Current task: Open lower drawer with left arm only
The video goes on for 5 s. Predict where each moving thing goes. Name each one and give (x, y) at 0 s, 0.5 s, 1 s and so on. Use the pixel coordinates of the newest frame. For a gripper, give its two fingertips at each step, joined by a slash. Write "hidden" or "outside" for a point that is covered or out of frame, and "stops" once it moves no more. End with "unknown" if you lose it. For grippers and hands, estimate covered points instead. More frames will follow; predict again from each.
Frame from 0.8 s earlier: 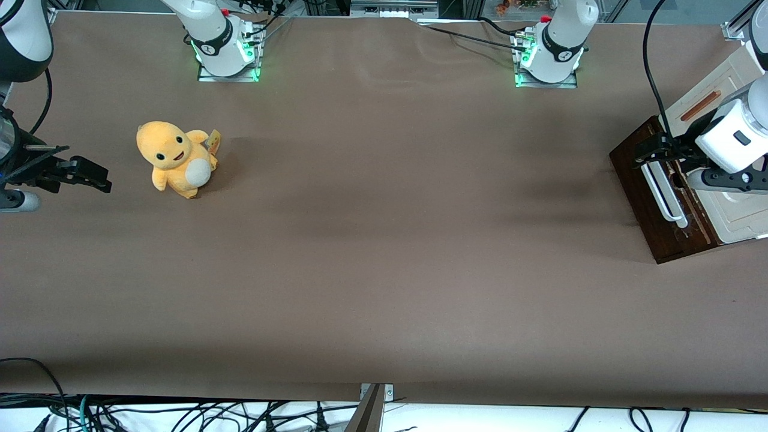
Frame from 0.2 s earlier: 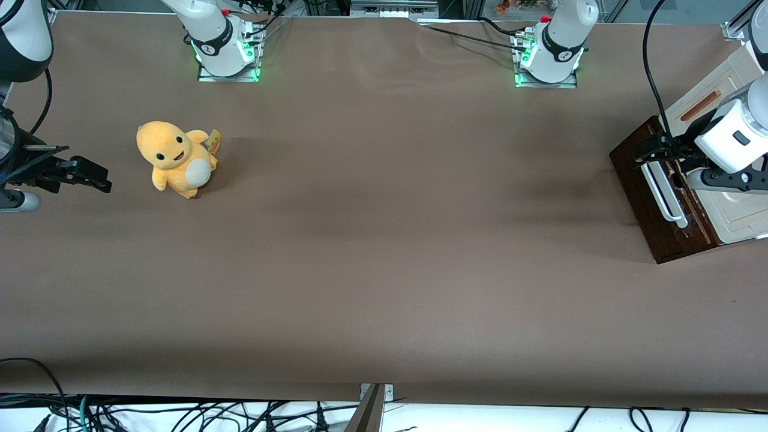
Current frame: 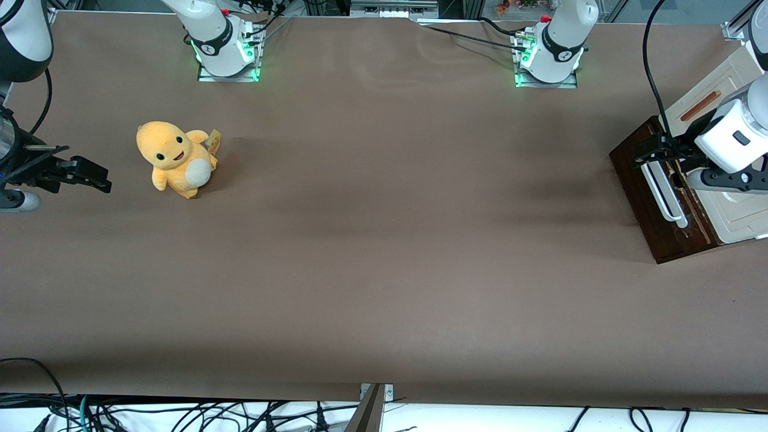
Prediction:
gripper: (634, 164)/(680, 167) (634, 163)/(680, 167) (633, 163)/(679, 166) (633, 163)/(679, 166) (631, 165)/(676, 166) (607, 191)/(649, 181) (606, 207)/(641, 190) (632, 205)/(664, 191) (646, 200)/(671, 191) (661, 194)/(668, 192) (653, 196)/(661, 194)

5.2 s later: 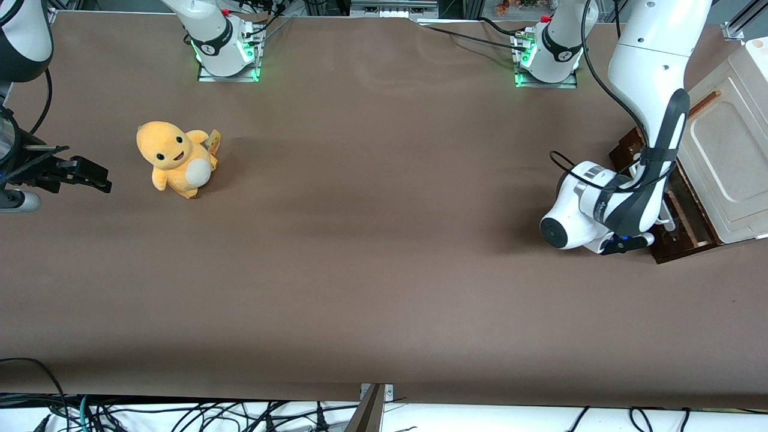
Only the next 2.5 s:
lower wooden drawer with white handle: (678, 191) (661, 194) stops
gripper: (647, 198)/(654, 195) (626, 204)/(633, 202) (617, 207)/(631, 202) (576, 232)/(612, 218) (590, 234)/(629, 222) (638, 193)/(684, 197)

